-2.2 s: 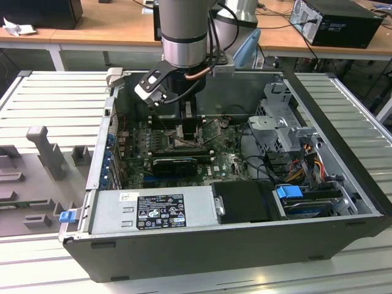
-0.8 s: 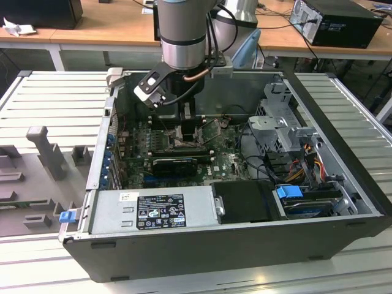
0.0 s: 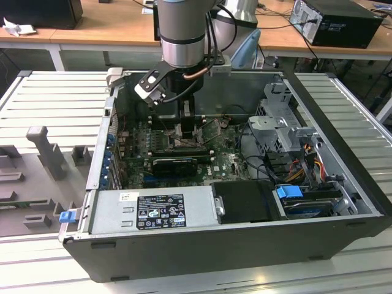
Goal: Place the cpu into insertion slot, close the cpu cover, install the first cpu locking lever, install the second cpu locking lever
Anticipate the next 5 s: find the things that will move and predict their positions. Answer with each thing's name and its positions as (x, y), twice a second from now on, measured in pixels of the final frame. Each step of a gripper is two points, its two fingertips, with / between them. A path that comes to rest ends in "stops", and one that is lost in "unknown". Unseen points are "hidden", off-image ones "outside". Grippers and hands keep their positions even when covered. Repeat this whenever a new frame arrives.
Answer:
gripper: (187, 138)/(186, 125) (187, 138)/(186, 125) (187, 139)/(185, 127) (186, 144)/(184, 132) stops

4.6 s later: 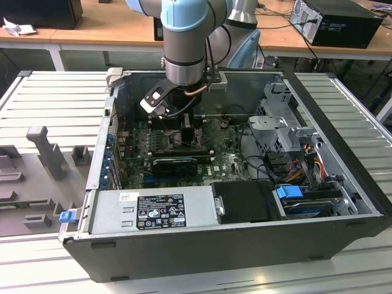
gripper: (186, 146)/(185, 132) (186, 143)/(185, 133) (186, 139)/(185, 136) (186, 137)/(186, 137) (186, 136)/(186, 136) (186, 134)/(186, 134) (186, 134)/(186, 134) (186, 133)/(186, 133) (194, 129)/(193, 129) (195, 124)/(195, 124) (201, 125)/(201, 124)

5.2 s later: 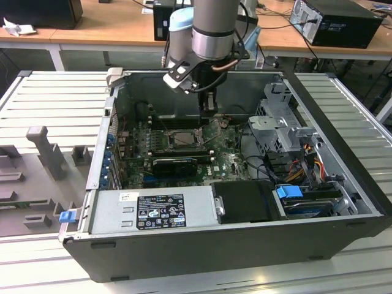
gripper: (204, 125)/(204, 124) (211, 124)/(211, 124) (215, 124)/(215, 124) (220, 124)/(220, 124) (227, 124)/(227, 124) (227, 128)/(227, 128) (226, 128)/(226, 128) (225, 128)/(225, 128) (223, 128)/(223, 128) (221, 128)/(221, 128) (217, 128)/(217, 128)

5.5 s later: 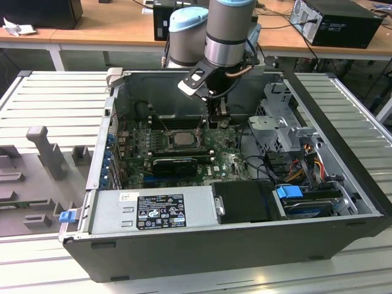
metal CPU socket cover: (202, 127) (198, 127) (195, 127) (184, 138) stops
gripper: (212, 128)/(212, 128) (207, 128)/(207, 128) (203, 128)/(203, 128) (200, 128)/(200, 128) (198, 129)/(197, 128) (192, 129)/(192, 129) (188, 131)/(188, 131) (184, 131)/(184, 131) (181, 131)/(181, 131) (181, 131)/(181, 130) (181, 127)/(181, 127)

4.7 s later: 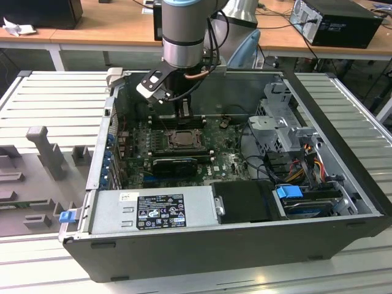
gripper: (181, 129)/(181, 129) (181, 125)/(181, 125) (181, 116)/(181, 116) (182, 109)/(181, 109) stops

